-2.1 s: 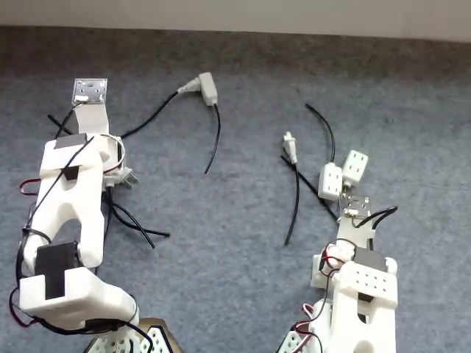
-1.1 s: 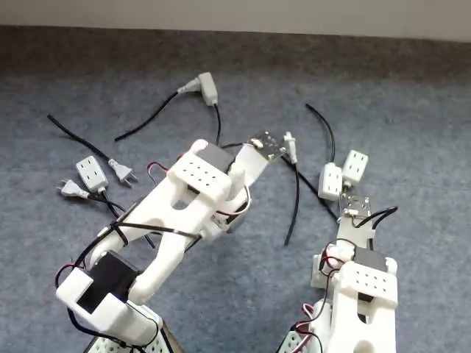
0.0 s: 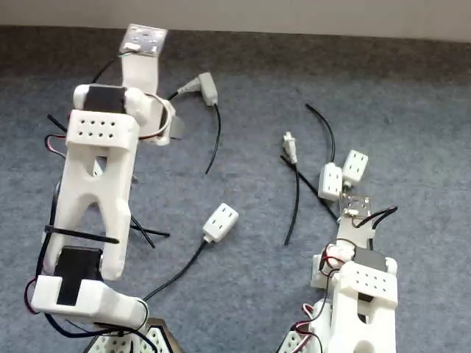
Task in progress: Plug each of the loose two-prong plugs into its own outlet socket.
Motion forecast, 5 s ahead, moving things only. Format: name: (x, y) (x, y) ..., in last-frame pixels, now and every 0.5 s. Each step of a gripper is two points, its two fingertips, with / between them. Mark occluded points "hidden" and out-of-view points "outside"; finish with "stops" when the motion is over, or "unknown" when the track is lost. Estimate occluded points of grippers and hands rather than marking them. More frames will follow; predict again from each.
white outlet socket with black cord: (220, 223) (220, 223) (220, 223) (220, 223) (220, 223) hidden hidden hidden hidden (168, 210) (168, 210)
left gripper: (144, 134)/(181, 138) (216, 143)/(251, 151) (271, 147)/(298, 155) (271, 150)/(290, 156) (270, 153)/(283, 158) (261, 154)/(270, 158) (245, 152)/(253, 157) (229, 151)/(236, 157) (175, 129)/(183, 132) (96, 93)/(105, 92) outside
right gripper: (341, 259)/(350, 260) (341, 259)/(350, 260) (341, 259)/(350, 260) (341, 259)/(350, 260) (341, 259)/(350, 260) (341, 259)/(350, 260) (341, 259)/(350, 260) (341, 259)/(350, 260) (340, 259)/(349, 260) (338, 258)/(347, 260) (295, 252)/(306, 248)

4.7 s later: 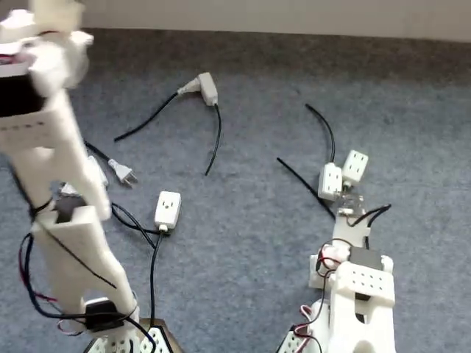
white outlet socket with black cord: (168, 210) (168, 210) (168, 210) (166, 215) (176, 212) (184, 210) hidden (214, 210) stops
left gripper: (64, 78)/(74, 76) outside outside outside outside outside outside outside (81, 111)/(93, 112) (189, 122)/(203, 126) (194, 138)/(213, 137)
right gripper: (338, 258)/(347, 260) (266, 249)/(280, 240) (185, 240)/(205, 220) (166, 229)/(184, 210) (181, 210)/(202, 193) (189, 202)/(212, 188) (193, 218)/(211, 204) (240, 187)/(262, 175) (287, 168)/(305, 163) (335, 169)/(346, 167) (307, 158)/(318, 155)

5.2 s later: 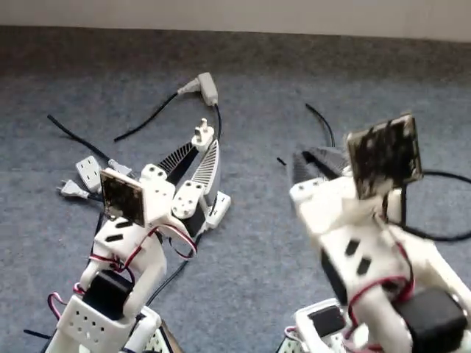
white two-prong plug with black cord: (202, 136) (219, 152) hidden (209, 157) (216, 167) (222, 177) (228, 166) (206, 151) hidden hidden hidden
left gripper: (196, 144)/(216, 141) (214, 161)/(234, 162) (210, 161)/(228, 164) (199, 156)/(218, 160) (206, 162)/(224, 168) (213, 169)/(231, 176) (220, 165)/(236, 170) (197, 151)/(213, 154) (178, 149)/(191, 152) (181, 166)/(191, 166) (189, 186)/(196, 181)
right gripper: (297, 153)/(306, 151) (208, 178)/(215, 172) (233, 169)/(243, 163) (289, 160)/(299, 156) (256, 155)/(266, 150) (223, 150)/(232, 145) (261, 119)/(271, 115) (319, 139)/(331, 136) (372, 215)/(382, 217) (373, 239)/(381, 243) (363, 251)/(371, 255)

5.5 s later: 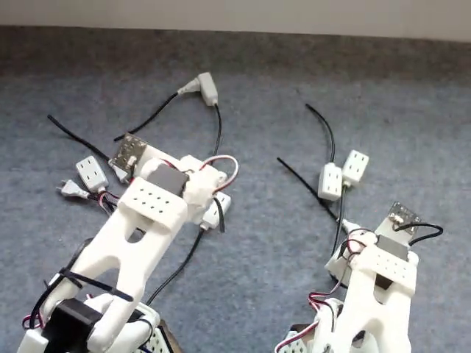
white outlet socket with black cord: (214, 210) (214, 210) (214, 210) (214, 210) (208, 216) (199, 224) hidden hidden hidden (168, 229) (169, 229)
white outlet socket with black cord: (92, 174) (92, 174) (92, 174) (92, 174) (92, 174) (91, 173) (88, 166) (84, 159) (82, 155) stops
white two-prong plug with black cord: (73, 190) (73, 190) (73, 190) (73, 190) (73, 190) (71, 188) (64, 182) (57, 176) (53, 172) stops
left gripper: (197, 207)/(201, 197) (210, 211)/(215, 202) (209, 210)/(214, 201) (210, 210)/(216, 201) (204, 216)/(210, 207) (195, 225)/(201, 217) (186, 227)/(194, 223) (178, 228)/(187, 229) (165, 227)/(183, 238) (155, 202)/(166, 230) (162, 204)/(159, 238)

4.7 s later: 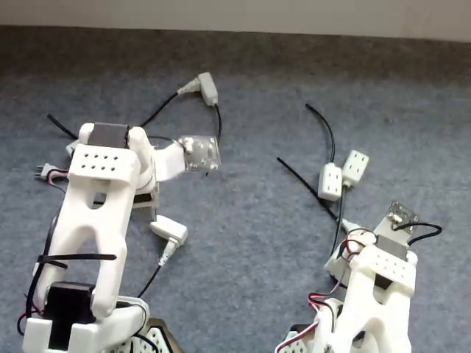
white outlet socket with black cord: (169, 229) (169, 229) (170, 227) (171, 225) (178, 195) (180, 99) (214, 76) (224, 96) stops
white two-prong plug with black cord: (169, 250) (169, 250) (172, 248) (174, 246) (186, 218) (198, 117) (234, 83) (242, 102) stops
left gripper: (153, 187)/(155, 221) (168, 216)/(162, 250) (168, 215)/(164, 241) (168, 215)/(166, 235) (175, 188)/(174, 207) (172, 95)/(184, 108) (206, 70)/(218, 84) (212, 90)/(227, 106) (173, 97)/(202, 113) (71, 113)/(112, 102) (58, 154)/(97, 138)

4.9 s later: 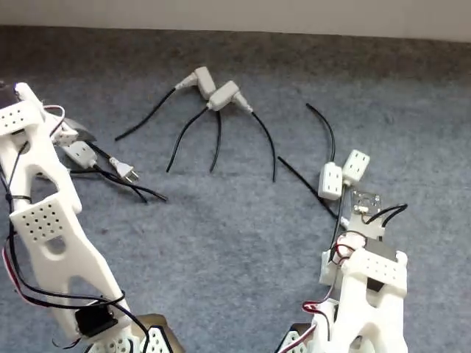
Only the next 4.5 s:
white outlet socket with black cord: (80, 152) (81, 150) (82, 149) (82, 149) (82, 149) (67, 127) (102, 113) (172, 163) (207, 213) (212, 223)
white two-prong plug with black cord: (54, 171) hidden hidden hidden hidden hidden (57, 160) stops
left gripper: (57, 155)/(96, 140) (64, 149)/(105, 133) (72, 143)/(113, 126) (68, 142)/(110, 123) (68, 149)/(103, 133) (56, 131)/(81, 118) (90, 113)/(113, 107) (161, 159)/(183, 164) (198, 206)/(217, 218) (201, 216)/(235, 247)

